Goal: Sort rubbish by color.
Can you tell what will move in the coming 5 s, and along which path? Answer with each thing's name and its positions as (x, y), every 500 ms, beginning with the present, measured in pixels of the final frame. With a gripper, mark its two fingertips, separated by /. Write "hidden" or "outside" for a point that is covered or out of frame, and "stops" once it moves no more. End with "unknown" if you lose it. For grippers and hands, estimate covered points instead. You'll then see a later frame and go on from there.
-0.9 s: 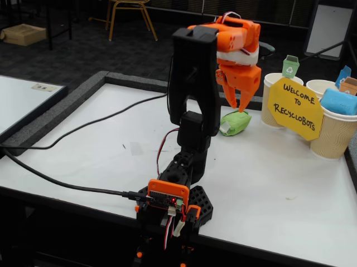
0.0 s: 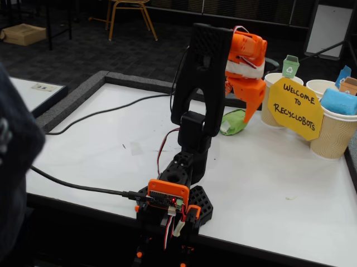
green crumpled paper: (235, 123) (238, 118) (245, 93) (255, 63) (272, 52) (289, 41) (292, 60) hidden hidden hidden hidden
gripper: (246, 123)/(230, 115) (249, 125)/(246, 124) (254, 106)/(251, 105) (261, 47)/(258, 45) (282, 25)/(279, 23) (301, 40)/(298, 39) (304, 56)/(302, 54) (308, 49)/(296, 41) (296, 64)/(296, 64) (270, 21)/(270, 21) (241, 12)/(241, 12)

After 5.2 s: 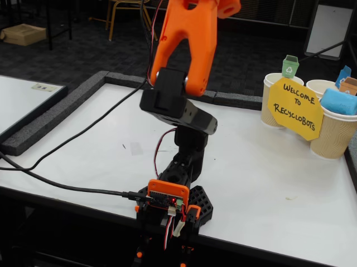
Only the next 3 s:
gripper: (232, 13)/(232, 13) (220, 30)/(220, 30) (222, 84)/(222, 84) (211, 125)/(211, 125) (208, 139)/(208, 139) (203, 143)/(203, 143) (201, 143)/(201, 143)

